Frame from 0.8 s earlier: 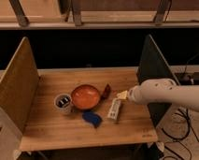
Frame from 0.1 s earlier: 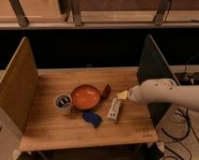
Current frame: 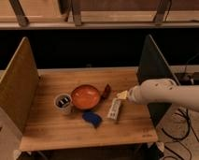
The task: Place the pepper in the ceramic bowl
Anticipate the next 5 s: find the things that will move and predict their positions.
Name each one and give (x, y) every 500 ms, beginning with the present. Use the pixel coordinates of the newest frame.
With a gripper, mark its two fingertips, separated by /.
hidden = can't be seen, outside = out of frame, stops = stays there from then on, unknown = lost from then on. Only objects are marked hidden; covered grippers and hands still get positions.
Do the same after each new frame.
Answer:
robot's right gripper: (118, 98)/(133, 102) (118, 98)/(133, 102) (118, 98)/(133, 102) (118, 97)/(133, 101) (112, 90)/(127, 92) (107, 87)/(121, 88) (107, 86)/(121, 88) (106, 87)/(120, 88) (103, 91)/(116, 92) (101, 90)/(114, 92) (102, 91)/(114, 93)

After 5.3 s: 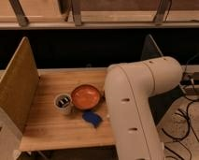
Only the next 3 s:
dark red pepper: (106, 92) hidden (108, 81) (97, 83) (83, 90) (80, 92) (81, 99)
robot's right gripper: (104, 92)/(112, 93) (108, 91)/(110, 91) (106, 82)/(107, 82) (96, 82)/(97, 82) (80, 91)/(83, 90) (73, 93)/(87, 90) (70, 93)/(90, 90)

